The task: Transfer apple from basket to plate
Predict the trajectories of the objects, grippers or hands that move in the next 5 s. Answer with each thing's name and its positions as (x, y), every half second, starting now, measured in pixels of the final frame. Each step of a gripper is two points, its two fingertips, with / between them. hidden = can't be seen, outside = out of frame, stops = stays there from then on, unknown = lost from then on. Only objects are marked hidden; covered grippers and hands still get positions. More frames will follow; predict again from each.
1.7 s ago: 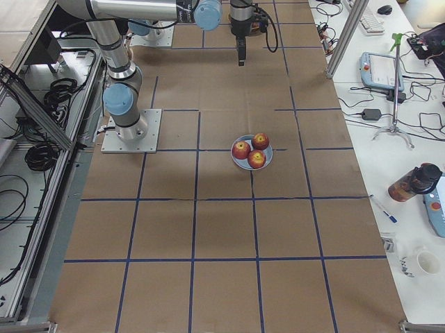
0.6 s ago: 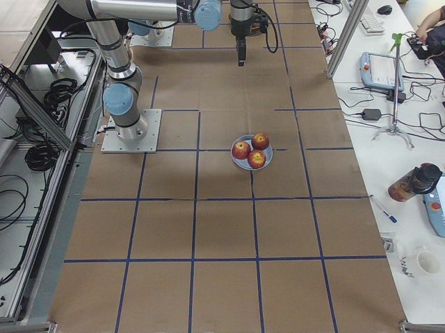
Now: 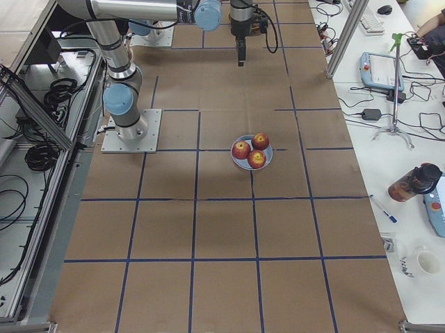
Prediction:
robot's left gripper: outside outside (247, 4)/(241, 11) (252, 10)/(245, 17) (253, 17)/(247, 24) (252, 21)/(247, 28) (252, 22)/(249, 26) (254, 21)/(252, 26) (251, 41)/(250, 47) (249, 66)/(248, 72) (247, 71)/(246, 77)

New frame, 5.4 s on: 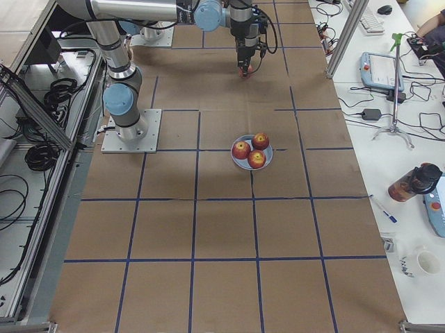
red-yellow apple: (245, 71) (245, 71) (245, 71) (245, 71) (245, 71) (245, 71) (245, 71) (245, 71) (245, 71) (252, 77) (258, 84)
robot's left gripper: (247, 71)/(245, 77) (249, 63)/(247, 72) (251, 32)/(248, 42) outside/(240, 3) outside outside/(237, 2) stops
robot's right gripper: (239, 53)/(240, 67) (239, 54)/(240, 67) (239, 54)/(241, 67) (240, 52)/(241, 66) (243, 48)/(245, 61) (247, 44)/(249, 56) (250, 53)/(251, 64) (247, 66)/(248, 77) (245, 70)/(245, 79) (250, 67)/(250, 73) (259, 71)/(259, 78)

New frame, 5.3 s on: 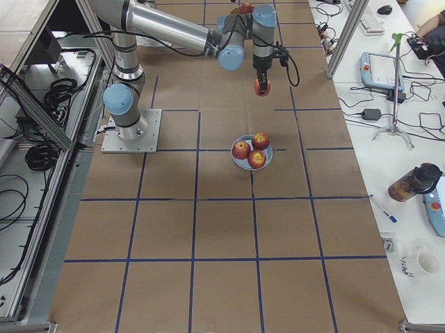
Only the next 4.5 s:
red-yellow apple: (262, 87) (260, 117) (255, 133) (253, 140) stops
robot's right gripper: (261, 87)/(262, 94) (258, 117)/(261, 126) (253, 134)/(255, 143) (250, 141)/(253, 150) (250, 142)/(253, 152) (256, 133)/(261, 149) (261, 107)/(267, 123) (251, 70)/(255, 86) (244, 54)/(245, 68) (242, 52)/(243, 66)

